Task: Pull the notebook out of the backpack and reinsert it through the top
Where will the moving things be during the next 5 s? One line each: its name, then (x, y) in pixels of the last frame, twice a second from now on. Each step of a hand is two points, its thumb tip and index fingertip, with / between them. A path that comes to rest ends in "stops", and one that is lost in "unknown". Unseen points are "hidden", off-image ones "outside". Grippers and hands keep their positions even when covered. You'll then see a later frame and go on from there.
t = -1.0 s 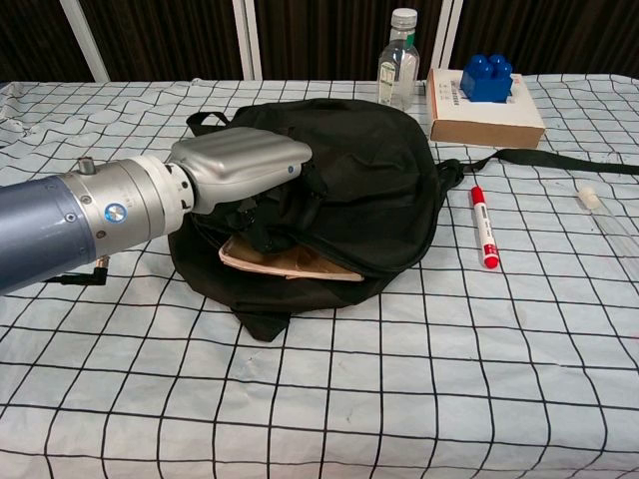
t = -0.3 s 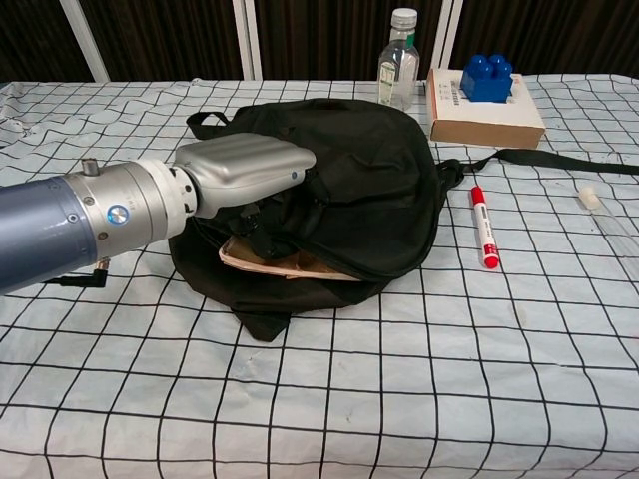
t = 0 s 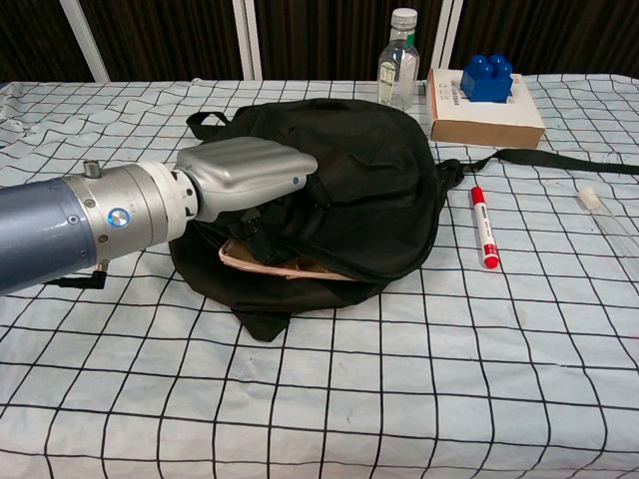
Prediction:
black backpack: (308, 207) (308, 206) (307, 200) (307, 181) (308, 175) stops
left robot hand: (290, 260)/(303, 242) (294, 208)/(310, 192) (270, 125)/(287, 106) (265, 82)/(282, 62) (272, 64)/(289, 43) (275, 64)/(291, 42) (270, 57)/(286, 36) (267, 58)/(284, 36) stops
right robot hand: outside outside outside (589, 238)/(485, 111) (456, 229)/(357, 111) (370, 238)/(282, 143) (369, 250)/(284, 186) (358, 254)/(277, 213) (344, 256)/(257, 226) (337, 255)/(276, 237) (330, 253)/(295, 245)

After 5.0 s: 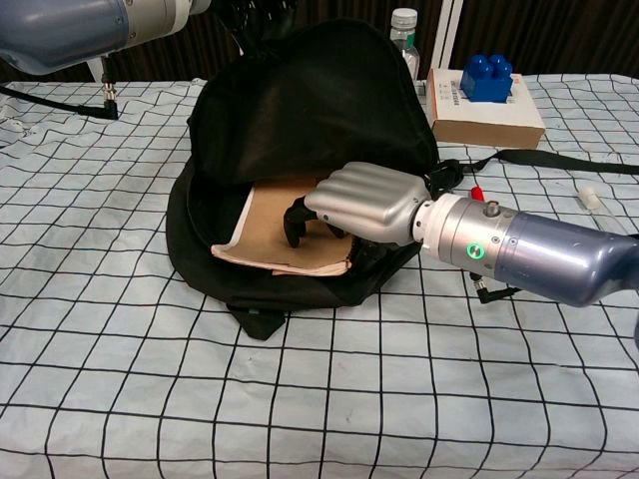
black backpack: (305, 174) (305, 173) (305, 174) (305, 177) (305, 186) (305, 198) (306, 205) stops
brown spiral notebook: (296, 218) (296, 211) (293, 198) (291, 185) (358, 126) (501, 33) (593, 5) (596, 5) (466, 34) (365, 87) (340, 176)
left robot hand: (266, 60)/(283, 39) (263, 58)/(280, 36) (262, 62)/(279, 41) (257, 69)/(274, 48) (257, 89)/(275, 69) (262, 115)/(280, 96) (266, 133)/(311, 115) (201, 114)/(279, 54) (142, 39)/(227, 13) outside outside
right robot hand: (330, 253)/(295, 245) (326, 245)/(307, 241) (323, 218)/(309, 198) (323, 185)/(314, 160) (332, 148)/(326, 108) outside outside outside (417, 3)/(410, 0) (372, 60)/(358, 40) (345, 140)/(302, 82)

